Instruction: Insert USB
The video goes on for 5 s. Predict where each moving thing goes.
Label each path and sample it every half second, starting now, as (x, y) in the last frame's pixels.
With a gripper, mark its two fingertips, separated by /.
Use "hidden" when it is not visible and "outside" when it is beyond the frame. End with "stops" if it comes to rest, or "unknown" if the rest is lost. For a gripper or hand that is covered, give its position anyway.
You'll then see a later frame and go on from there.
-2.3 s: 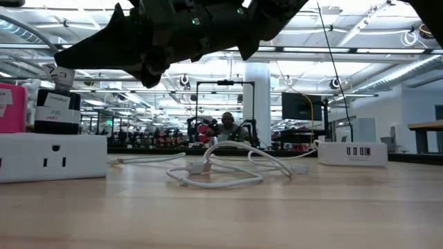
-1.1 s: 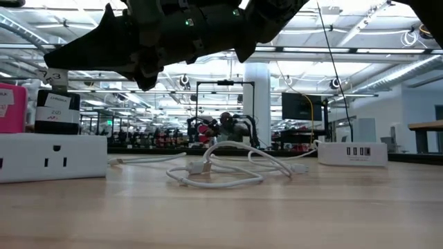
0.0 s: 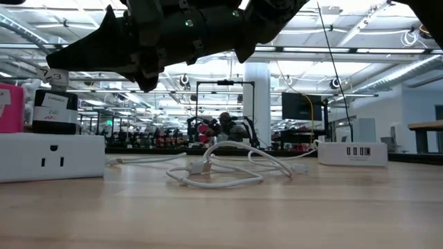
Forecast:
gray USB cable with label: (29, 104) (32, 104) (32, 96) (26, 97) (19, 96) (17, 90) (36, 88) (65, 83) (71, 84) (104, 86) (87, 86)
black USB charger: (55, 112) (59, 113) (49, 113) (45, 113) stops
robot's right gripper: (60, 87)/(60, 87) (64, 68)/(64, 68) (58, 44)/(58, 44) outside outside (114, 15)/(114, 15) (118, 28)/(118, 28) (117, 25)/(117, 25) (117, 26)/(117, 26) (117, 26)/(117, 26) (117, 31)/(117, 31)

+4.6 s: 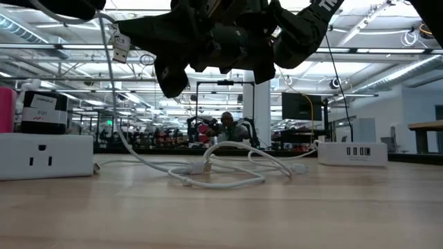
gray USB cable with label: (113, 86) (78, 86) (69, 86) (68, 86) (58, 82) (55, 77) (64, 76) (68, 76) (70, 76) stops
robot's left gripper: outside (103, 7)/(96, 17) outside/(108, 0) outside outside outside outside outside outside outside outside
robot's right gripper: (117, 26)/(117, 26) (117, 30)/(117, 30) (116, 28)/(116, 28) (116, 29)/(116, 29) (119, 22)/(119, 25) (167, 47)/(170, 56) outside/(194, 3) (175, 22)/(190, 26) (175, 28)/(187, 30) (158, 31)/(159, 30) (144, 16)/(145, 16)

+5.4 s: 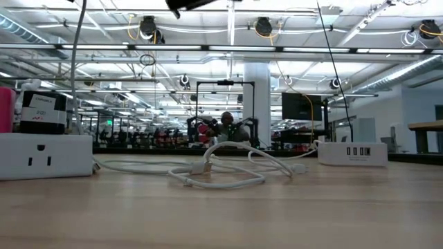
gray USB cable with label: (73, 73) (73, 73) (72, 73) (71, 73) (70, 73) (49, 78) (37, 104) (40, 111) (45, 111) (45, 108) (36, 114)
robot's right gripper: (172, 7)/(187, 8) (169, 18)/(180, 17) (165, 16)/(167, 16) (156, 0)/(169, 1) (140, 5)/(141, 5) outside (35, 58)/(35, 58) (38, 39)/(38, 39) (41, 27)/(41, 27) (46, 12)/(46, 12) (22, 27)/(22, 27)

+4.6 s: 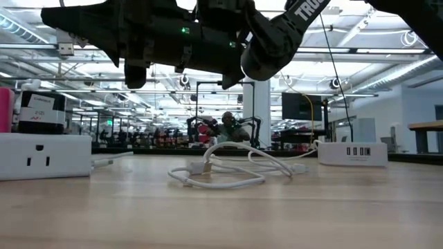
gray USB cable with label: (45, 107) (33, 116) (31, 118) (31, 120) (31, 122) stops
black USB charger: (42, 113) (42, 113) (42, 113) (42, 113) (46, 113) (50, 113) (52, 113) (49, 113) (48, 113) (50, 113) (52, 113)
robot's right gripper: (46, 12)/(46, 12) (3, 26)/(3, 26) outside outside outside outside outside outside outside outside outside

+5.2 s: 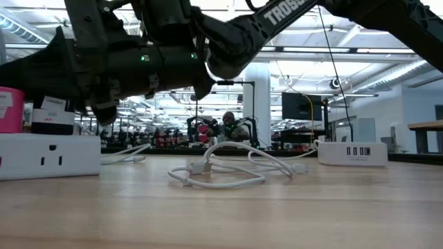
gray USB cable with label: (31, 124) (29, 121) (17, 76) (14, 48) (9, 53) (7, 57) (7, 59) stops
black USB charger: (53, 113) (46, 112) (51, 111) (42, 111) stops
white power cord of USB hub: (262, 160) (262, 160) (262, 160) (262, 160) (262, 160) (260, 161) (256, 161) (253, 161) (294, 162) (306, 161) (280, 135)
robot's left gripper: outside outside outside outside outside outside (68, 20)/(65, 13) (77, 20)/(76, 14) (72, 31)/(70, 24) (66, 43)/(63, 35) (61, 42)/(55, 35)
robot's right gripper: outside/(3, 102) (51, 21)/(60, 40) (235, 67)/(224, 81) (333, 111)/(317, 121) (313, 91)/(304, 99) (251, 60)/(240, 74) (240, 125)/(242, 125) (212, 160)/(212, 161) (246, 119)/(243, 119) (307, 161)/(294, 160) (281, 166)/(281, 166)

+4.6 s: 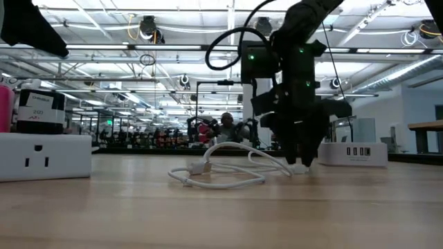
white power cord of USB hub: (306, 161) (273, 129) (241, 97) (225, 92) (235, 128) (242, 157) (242, 157) (242, 157) (231, 145) (218, 144) (206, 153)
robot's left gripper: (66, 42)/(63, 35) (61, 40)/(55, 33) (61, 28)/(53, 19) (59, 27)/(51, 17) (60, 24)/(53, 14) (60, 25)/(53, 15) (61, 36)/(53, 30) (65, 41)/(59, 35) (66, 41)/(60, 35) (70, 37)/(65, 32) (70, 37)/(65, 32)
robot's right gripper: (305, 168)/(292, 167) (252, 154)/(251, 154) (169, 44)/(169, 44) (155, 48)/(155, 48) (158, 69)/(159, 72) (258, 63)/(258, 65) (295, 133)/(293, 131) (296, 149)/(294, 147) (279, 147)/(279, 147) (201, 109)/(201, 109) (187, 78)/(190, 82)

